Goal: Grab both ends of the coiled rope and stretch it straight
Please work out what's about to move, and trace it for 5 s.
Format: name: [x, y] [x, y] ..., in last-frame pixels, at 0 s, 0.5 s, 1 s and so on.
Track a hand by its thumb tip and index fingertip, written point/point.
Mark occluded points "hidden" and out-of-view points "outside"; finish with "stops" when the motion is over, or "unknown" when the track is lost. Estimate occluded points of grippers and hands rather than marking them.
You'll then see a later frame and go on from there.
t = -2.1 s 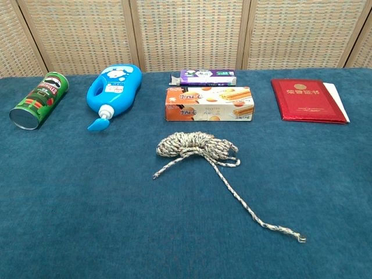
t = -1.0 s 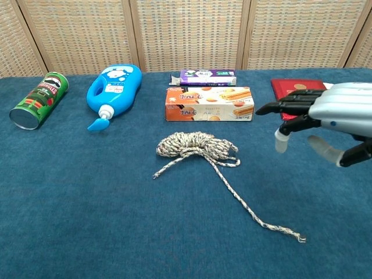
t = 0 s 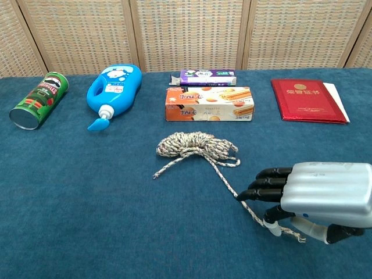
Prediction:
left robot hand: outside outside outside outside outside outside outside outside outside [50, 157]/[87, 114] [121, 162]/[141, 139]
right robot hand: [292, 220]/[278, 234] [303, 211]/[291, 223] [312, 187]/[295, 190] [306, 185]/[284, 175] [294, 189]/[278, 177] [296, 192]/[286, 182] [297, 195]/[290, 188] [296, 194]/[294, 189] [299, 188]/[297, 184] [304, 187]/[302, 182] [306, 188]/[303, 183]

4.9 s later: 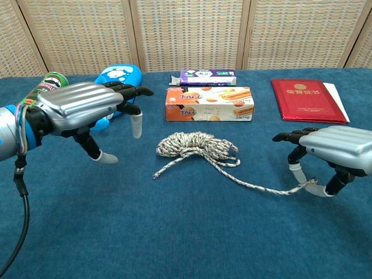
left robot hand: [116, 160]/[137, 136] [142, 170]/[154, 151] [156, 176]/[164, 159] [158, 176]/[162, 163] [160, 178]/[163, 165] [156, 176]/[158, 163] [155, 169]/[157, 161] [151, 169]/[153, 161] [151, 169]/[152, 162] [151, 167]/[150, 163] [151, 164]/[149, 161]
right robot hand: [306, 187]/[303, 183] [306, 190]/[303, 185] [307, 192]/[305, 188] [311, 191]/[308, 187] [312, 193]/[309, 188] [313, 194]/[310, 189] stops

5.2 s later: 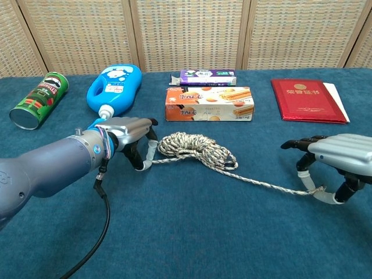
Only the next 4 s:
coiled speckled rope: [204, 153] [201, 147] [200, 142] [202, 145] [201, 148] [199, 149] [197, 151] stops
left robot hand: [151, 163]/[149, 160] [126, 143]/[125, 139] [91, 127]/[90, 124] [67, 128]/[66, 124] [57, 129]/[56, 125] [45, 127]/[44, 123] [39, 130]/[43, 121] [25, 127]/[37, 91] [7, 115]/[19, 49]
right robot hand: [315, 194]/[312, 190] [324, 172]/[321, 168] [344, 147]/[341, 143] [364, 136]/[362, 132] [370, 135]/[368, 131] [371, 134]/[369, 131] [371, 136]/[363, 126] [371, 129]/[352, 96] [371, 113]/[350, 61]

